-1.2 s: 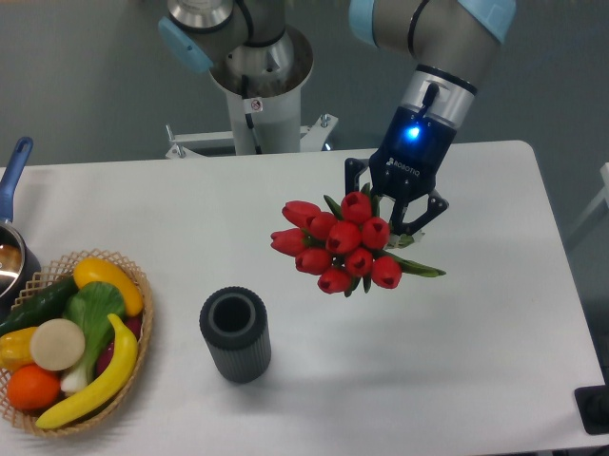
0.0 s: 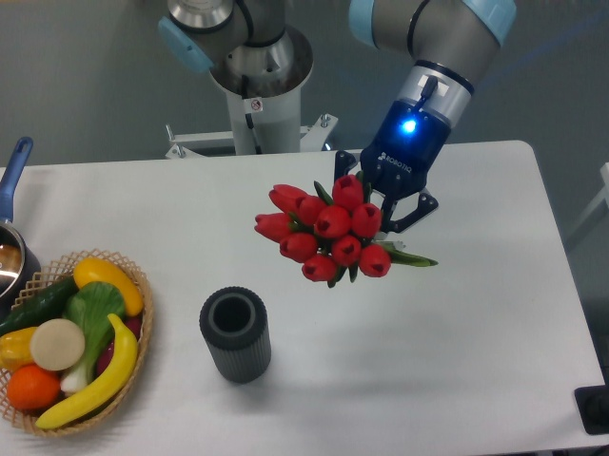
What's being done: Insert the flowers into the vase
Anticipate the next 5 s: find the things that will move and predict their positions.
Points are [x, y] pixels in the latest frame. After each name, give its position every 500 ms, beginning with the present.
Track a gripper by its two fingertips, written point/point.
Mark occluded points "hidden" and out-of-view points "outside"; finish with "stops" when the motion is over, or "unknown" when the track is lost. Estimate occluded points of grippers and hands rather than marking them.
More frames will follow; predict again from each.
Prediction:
red tulip bouquet: [330, 233] [277, 214] [223, 195] [195, 201] [187, 223] [191, 240] [202, 256] [213, 273] [219, 283] [225, 291] [232, 300]
gripper: [365, 253]/[340, 239] [310, 245]/[287, 227] [249, 248]/[229, 225] [211, 254]/[193, 229] [200, 277]/[184, 251] [201, 281]/[185, 256] [208, 294]/[193, 269] [213, 307]/[199, 283] [233, 313]/[217, 290] [236, 320]/[221, 297] [240, 325]/[220, 296]

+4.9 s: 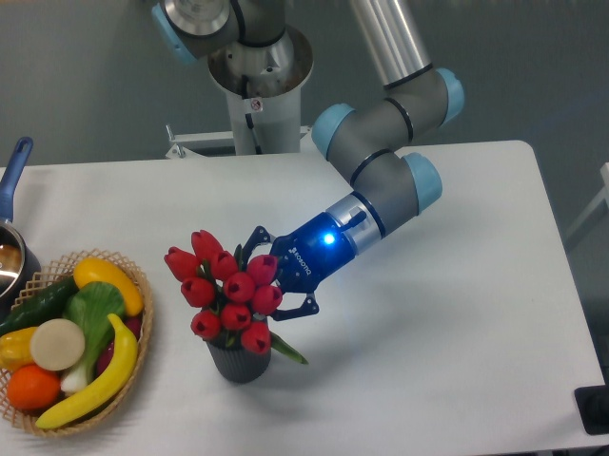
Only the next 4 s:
dark grey ribbed vase: [235, 334] [235, 334] [241, 334] [248, 333] [251, 332] stops
gripper: [237, 323]/[221, 299] [242, 327]/[219, 294] [254, 333]/[219, 282] [256, 334]/[218, 280] [262, 331]/[224, 281] [278, 326]/[238, 279] [294, 315]/[254, 272] [374, 272]/[325, 241] [471, 176]/[417, 158]

